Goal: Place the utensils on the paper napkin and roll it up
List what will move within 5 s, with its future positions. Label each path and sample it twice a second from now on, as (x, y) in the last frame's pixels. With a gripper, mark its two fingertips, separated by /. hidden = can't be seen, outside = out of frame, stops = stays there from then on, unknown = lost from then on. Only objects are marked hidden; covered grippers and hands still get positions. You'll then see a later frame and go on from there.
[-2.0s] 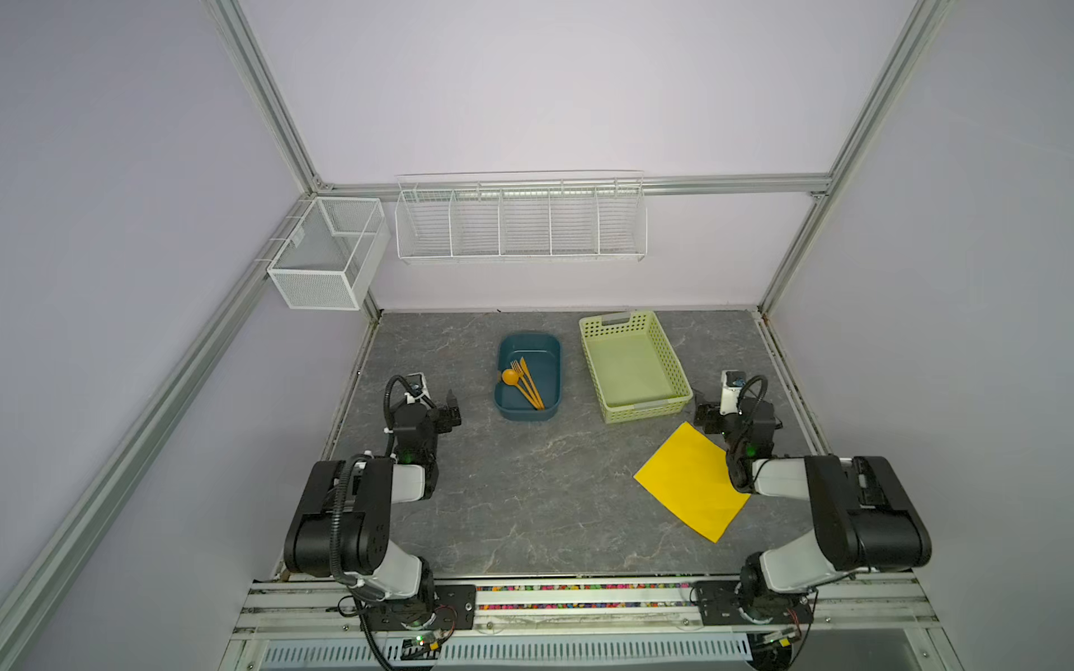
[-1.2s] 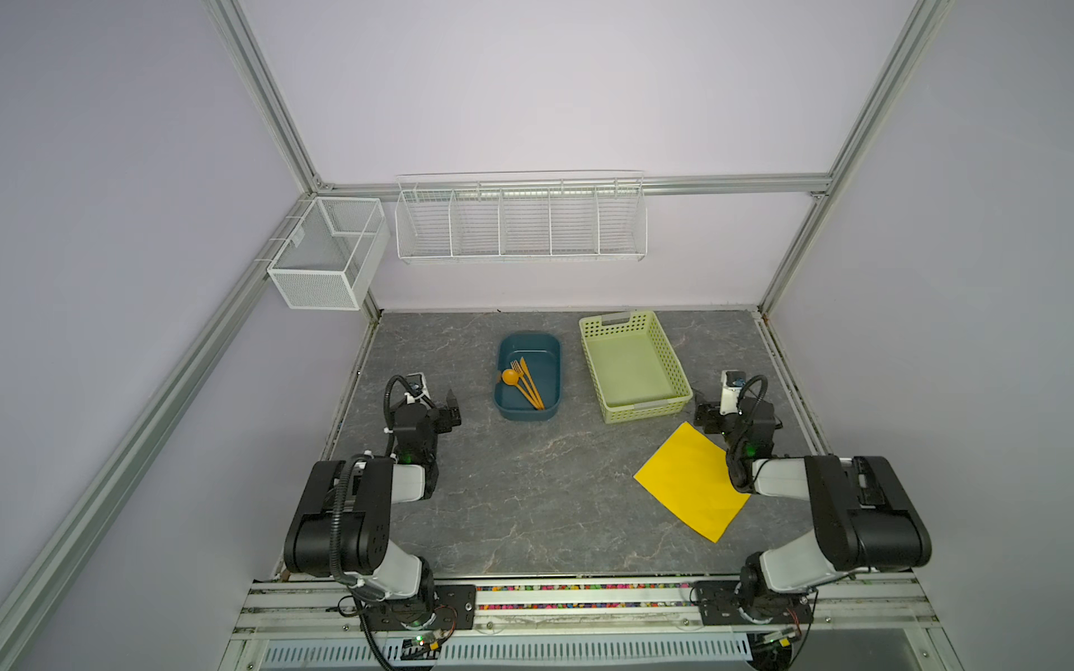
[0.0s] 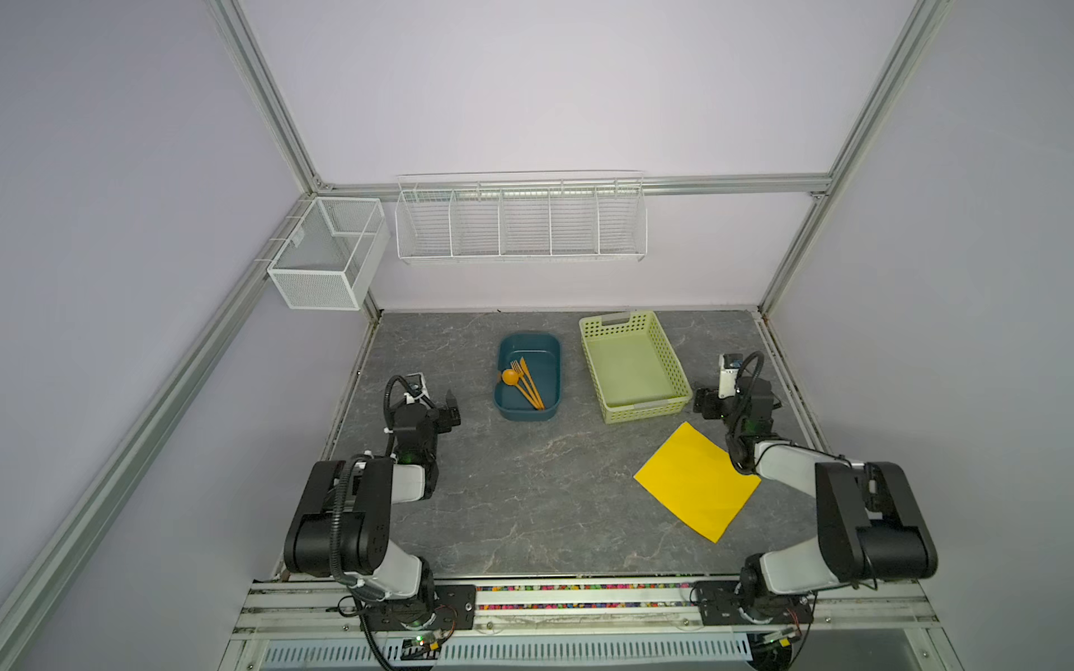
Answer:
yellow paper napkin: (696, 481) (696, 481) (696, 481) (696, 481) (691, 481) (638, 480) (587, 483) (576, 481) stops
left gripper: (453, 396)/(458, 418) (446, 388)/(453, 413) (446, 359)/(455, 384) (456, 364)/(462, 390) (458, 369)/(463, 396) (453, 369)/(458, 398) (455, 371)/(460, 399) (482, 388)/(485, 409) (493, 385)/(502, 395) (504, 382)/(519, 380) (509, 381)/(526, 374)
right gripper: (698, 389)/(695, 409) (695, 367)/(693, 393) (666, 418)/(665, 440) (644, 447)/(644, 466) (623, 471)/(624, 486) (567, 480)/(574, 493) (515, 478)/(520, 492) (515, 458)/(517, 473) (556, 449)/(557, 465) (596, 440)/(597, 456) (614, 432)/(614, 449)

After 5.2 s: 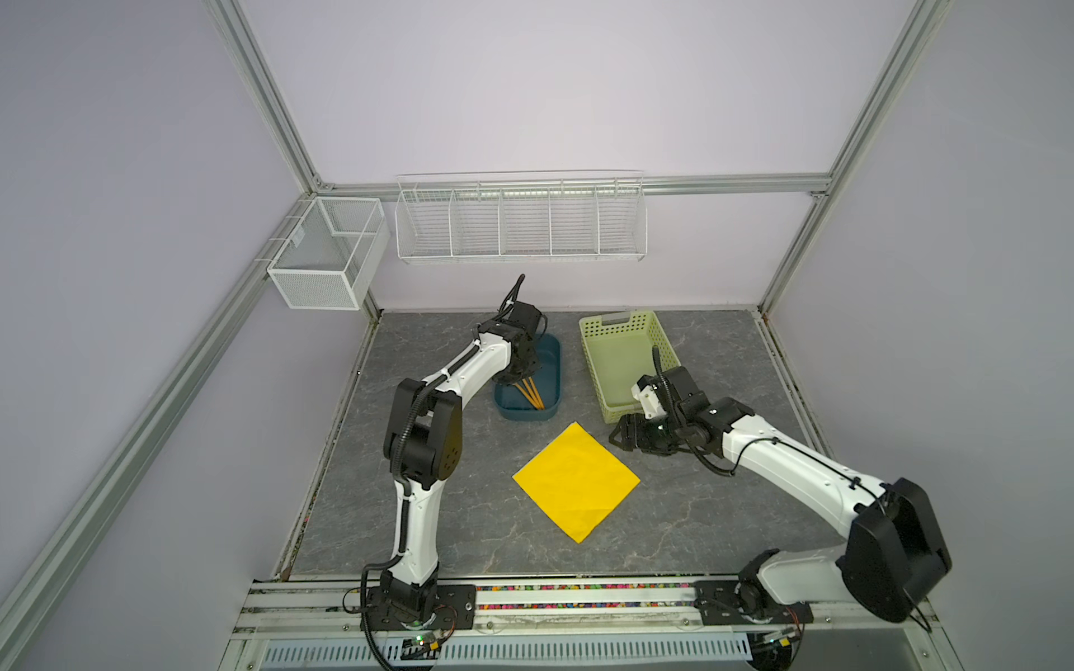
orange plastic spoon: (520, 389) (520, 389) (520, 389) (520, 389) (520, 391) (519, 389) (521, 390) (534, 424) (554, 457) (567, 465) (568, 470)
left gripper: (510, 381)/(527, 374) (510, 388)/(529, 379) (512, 394)/(530, 386) (515, 393)/(525, 386) (515, 394)/(524, 389) (514, 388)/(523, 386) (516, 386)/(524, 386) (529, 420)/(538, 420) (551, 454)/(559, 454) (563, 463)/(572, 463) (564, 470)/(573, 470)
right gripper: (614, 429)/(614, 446) (616, 429)/(616, 445) (618, 428)/(618, 445) (621, 429)/(621, 445) (625, 429)/(625, 445) (630, 429)/(630, 444) (639, 427)/(639, 443) (646, 426)/(646, 443) stops

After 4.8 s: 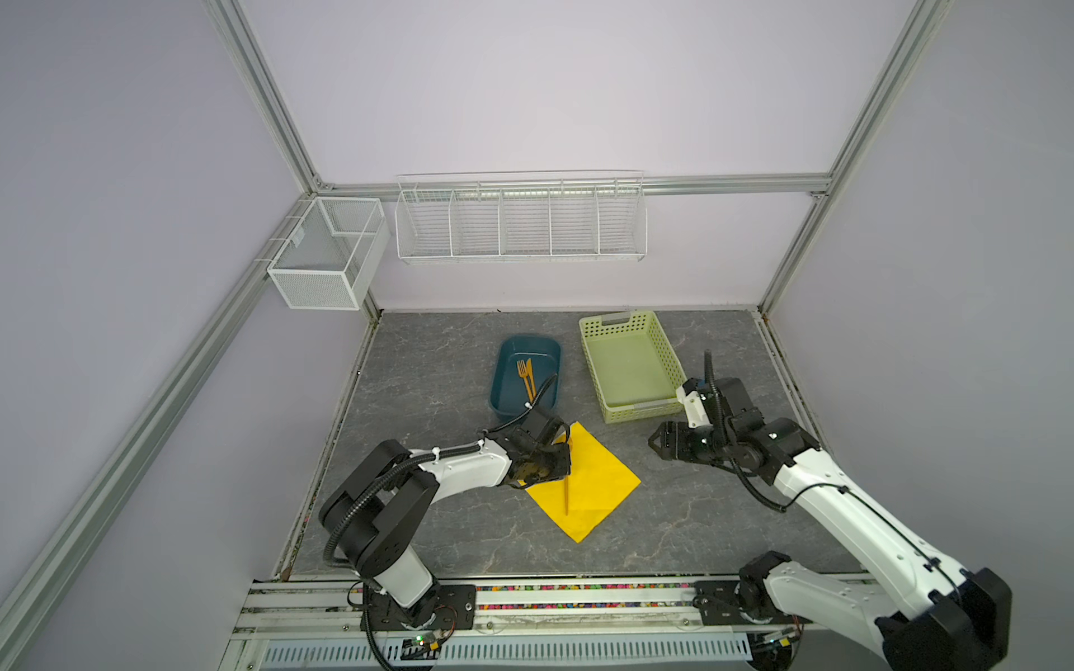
left gripper: (562, 471)/(571, 471) (564, 470)/(573, 470) (563, 469)/(571, 469) (563, 468)/(571, 468) (561, 468)/(570, 468) (559, 468)/(568, 468) (557, 468)/(569, 468) (553, 465)/(569, 465) (550, 446)/(567, 446) (538, 404)/(558, 402) (525, 362)/(545, 361)

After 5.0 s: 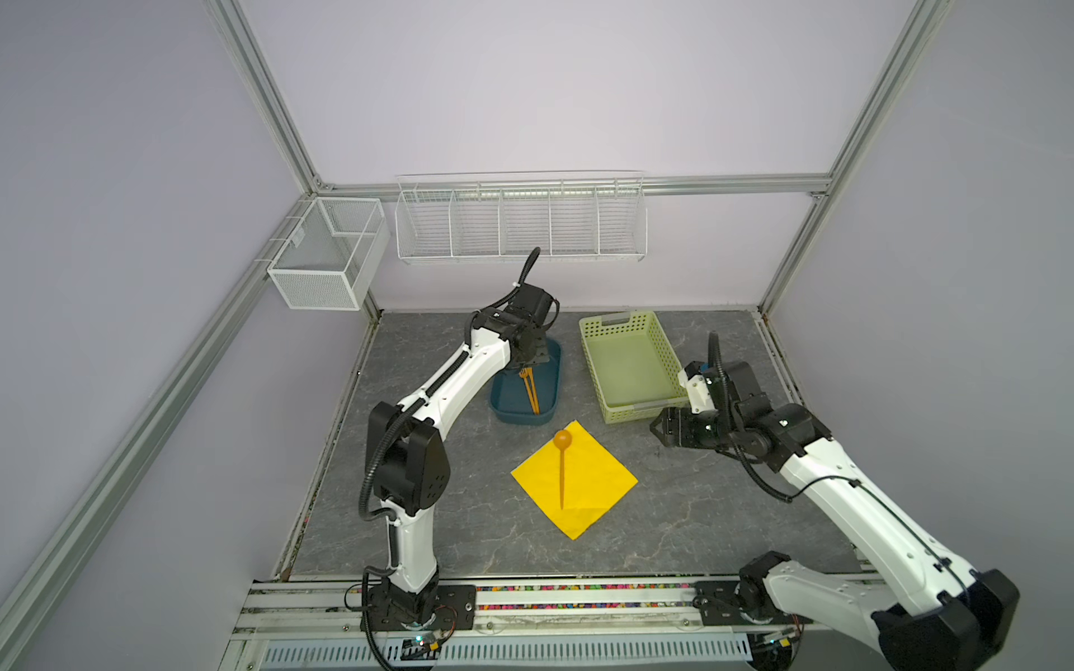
orange plastic fork: (527, 386) (527, 386) (527, 386) (527, 386) (528, 387) (529, 388) (529, 388) (529, 388) (532, 393) (538, 403) (547, 420)
left gripper: (525, 362)/(545, 361) (527, 374)/(547, 372) (519, 371)/(537, 369) (519, 378)/(536, 376) (521, 384)/(536, 382) (523, 384)/(535, 382) (525, 384)/(534, 382) (525, 384)/(534, 382) (528, 388)/(537, 387) (533, 395)/(541, 395) (542, 410)/(550, 410)

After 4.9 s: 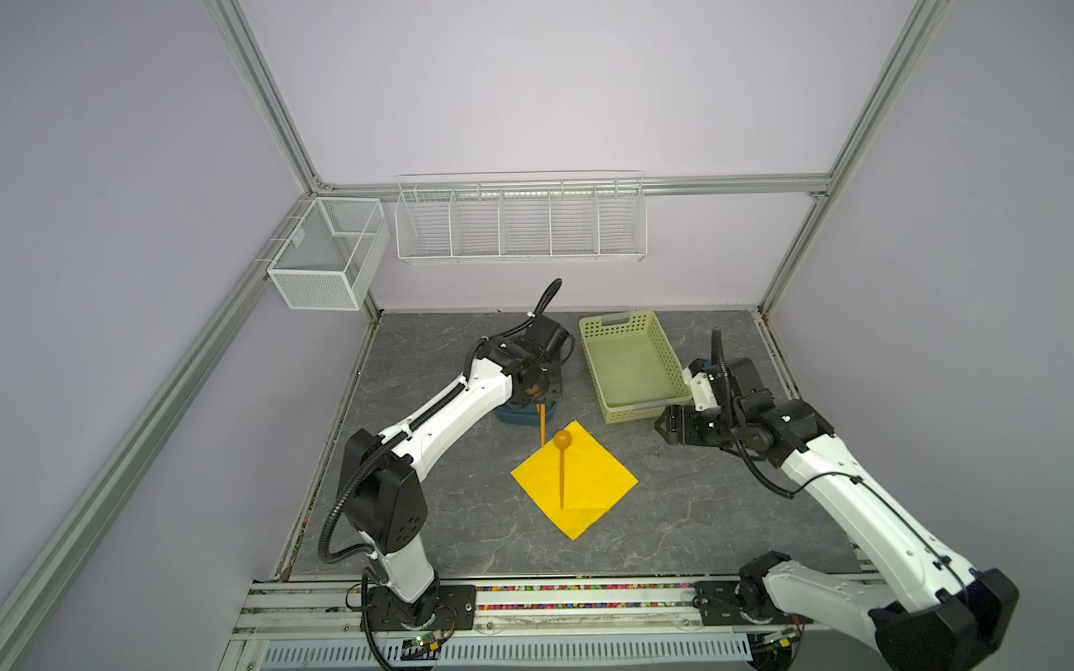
orange plastic fork: (542, 411) (566, 454) (579, 466) (582, 466) (580, 466) stops
left gripper: (537, 401)/(545, 401) (562, 446)/(571, 446) (575, 459)/(584, 459) (579, 460)/(587, 460) (576, 460)/(585, 460) (574, 461)/(583, 461) (571, 461)/(580, 461) stops
right gripper: (658, 418)/(658, 434) (668, 419)/(668, 436) (675, 419)/(675, 436) stops

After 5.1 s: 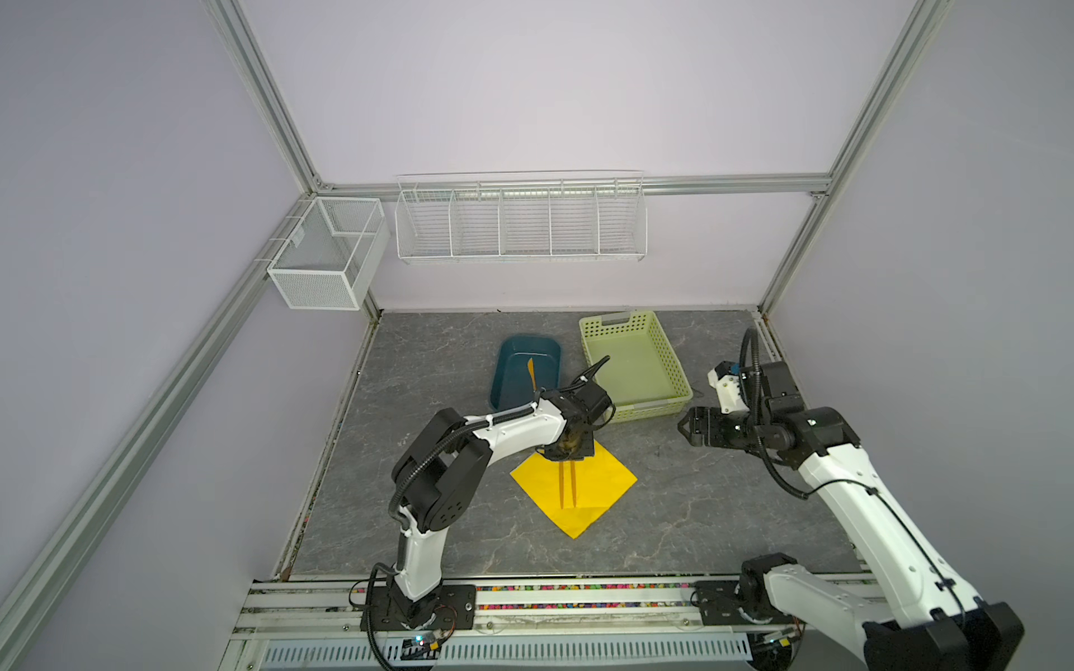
left gripper: (566, 458)/(582, 458) (566, 431)/(584, 431) (539, 392)/(559, 392) (533, 375)/(553, 375) (528, 376)/(547, 376) (528, 381)/(545, 381) (529, 386)/(544, 386) (532, 386)/(540, 386) stops
right gripper: (680, 419)/(680, 436) (680, 418)/(680, 434) (672, 411)/(672, 428) (670, 407)/(670, 424) (668, 404)/(668, 420) stops

